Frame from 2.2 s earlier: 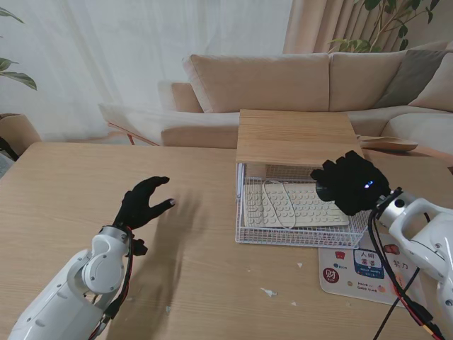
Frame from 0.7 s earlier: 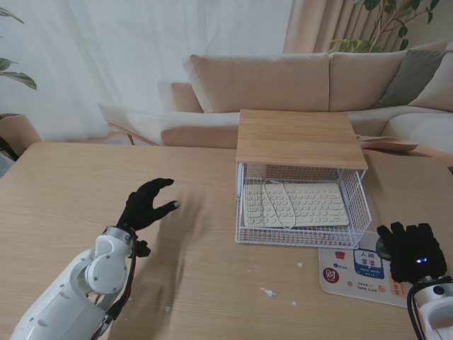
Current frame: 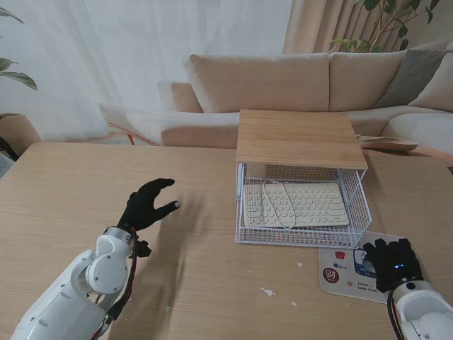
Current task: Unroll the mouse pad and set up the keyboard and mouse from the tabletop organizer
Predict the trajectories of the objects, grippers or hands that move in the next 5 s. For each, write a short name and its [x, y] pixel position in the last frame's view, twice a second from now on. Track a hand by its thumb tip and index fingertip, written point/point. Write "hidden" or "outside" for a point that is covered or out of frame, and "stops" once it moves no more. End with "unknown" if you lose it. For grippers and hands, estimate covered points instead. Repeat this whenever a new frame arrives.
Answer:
left hand: [178, 204]/[173, 181] [179, 204]/[174, 181] [179, 204]/[174, 181] [176, 203]/[171, 180] [173, 201]/[167, 178] [170, 199]/[165, 177] stops
right hand: [370, 265]/[365, 246] [365, 265]/[364, 248] [359, 263]/[359, 237] [333, 245]/[325, 210] [283, 210]/[277, 185] [275, 200]/[273, 181] [272, 199]/[274, 183] stops

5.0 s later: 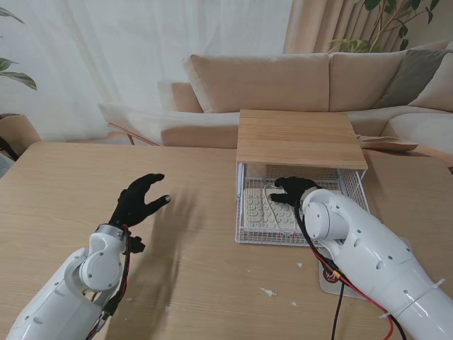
white keyboard: [296, 209] [297, 214] [297, 216] [297, 216] [297, 216] [297, 216] [297, 216] [298, 216] [298, 217] stops
left hand: [169, 198]/[163, 176] [171, 199]/[166, 178] [192, 219]/[197, 188] [217, 229]/[228, 193] [227, 232]/[239, 196] [230, 230]/[242, 196] [231, 230]/[244, 197] [233, 230]/[246, 197] [236, 230]/[248, 198] stops
right hand: [270, 197]/[275, 184] [270, 200]/[275, 188] [271, 203]/[273, 189] [276, 204]/[276, 189] [276, 204]/[279, 191] [275, 202]/[280, 191] [272, 197]/[278, 188] [271, 196]/[276, 187] [269, 198]/[276, 191] [269, 196]/[277, 192] [272, 195]/[278, 191]

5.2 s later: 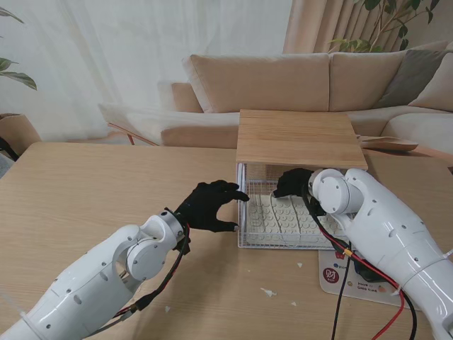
right hand: [273, 194]/[279, 191] [273, 196]/[276, 190] [272, 200]/[275, 192] [271, 201]/[277, 193] [272, 197]/[278, 191] [273, 196]/[280, 190] [277, 202]/[278, 190] [284, 207]/[280, 190] [288, 211]/[282, 192] [291, 215]/[282, 195] [294, 215]/[284, 194]

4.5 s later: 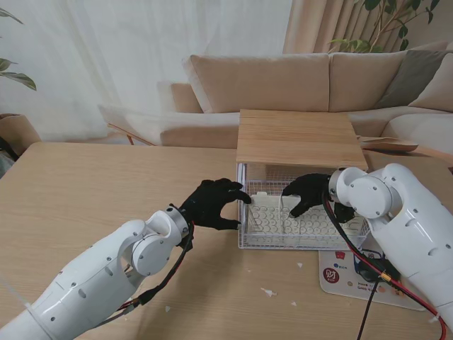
white keyboard: [304, 220] [304, 220] [304, 219] [303, 216] [302, 208] [302, 199] [302, 192] [302, 183] [293, 181] [276, 179] [270, 177]
left hand: [240, 226]/[251, 202] [240, 227]/[251, 199] [236, 221]/[246, 188] [233, 218]/[243, 181] [232, 216]/[239, 178] [229, 210]/[233, 169] [233, 205]/[231, 160] [236, 203]/[234, 158] [239, 199]/[235, 153] [243, 195]/[238, 153] [242, 190]/[233, 164]
right hand: [291, 215]/[282, 195] [294, 215]/[285, 194] [293, 216]/[283, 193] [293, 213]/[282, 190] [294, 206]/[283, 183] [297, 198]/[286, 176] [298, 192]/[287, 170] [300, 183]/[290, 160] [292, 181]/[280, 159] [273, 179]/[261, 158] [267, 177]/[253, 155]

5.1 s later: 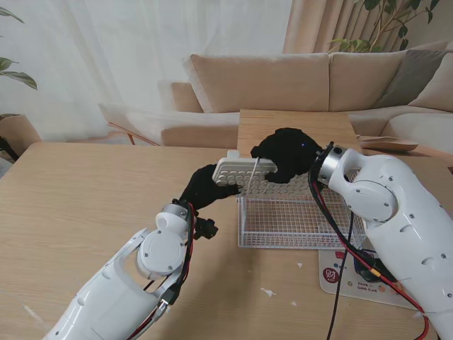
white keyboard: [270, 177] [268, 178] [265, 183] [263, 185] [263, 185] [263, 185] [265, 184] [266, 182] [266, 176] [264, 169] [254, 159]
left hand: [241, 188]/[232, 166] [241, 184]/[231, 161] [241, 183]/[231, 160] [240, 183]/[230, 160] [239, 183]/[229, 159] [239, 182]/[229, 158] [241, 181]/[230, 157] [237, 176]/[225, 153] [234, 172]/[222, 149] [227, 169]/[214, 147] [215, 164]/[200, 142]
right hand: [266, 177]/[253, 155] [268, 174]/[256, 149] [278, 177]/[268, 150] [291, 186]/[286, 160] [306, 198]/[306, 172] [297, 205]/[294, 178] [293, 205]/[292, 179] [294, 198]/[291, 172] [297, 189]/[291, 163] [296, 181]/[289, 156] [288, 166]/[279, 142]

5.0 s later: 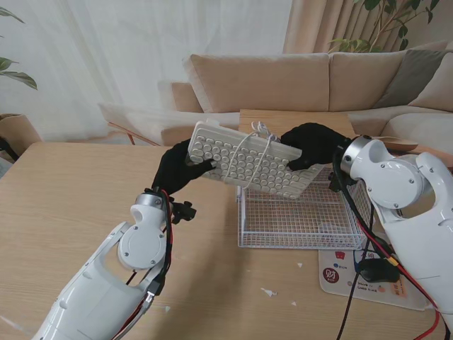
white keyboard: [254, 159] [230, 154] [204, 157] [186, 170] [178, 182] [172, 194] [174, 208] [174, 213] [175, 211] [175, 209] [182, 206]
left hand: [215, 164]/[200, 142] [190, 163]/[172, 142] [165, 169]/[144, 150] [151, 183]/[130, 166] [144, 194]/[123, 177] [139, 204]/[120, 188] [141, 215]/[124, 200] [142, 221]/[126, 205] [144, 221]/[128, 205] [144, 221]/[129, 205] [150, 217]/[137, 201]
right hand: [288, 166]/[279, 142] [263, 153]/[253, 128] [234, 153]/[224, 129] [217, 164]/[207, 140] [208, 177]/[198, 154] [201, 188]/[191, 168] [204, 200]/[194, 182] [208, 205]/[196, 187] [205, 191]/[193, 166] [216, 183]/[207, 150] [252, 202]/[253, 168]

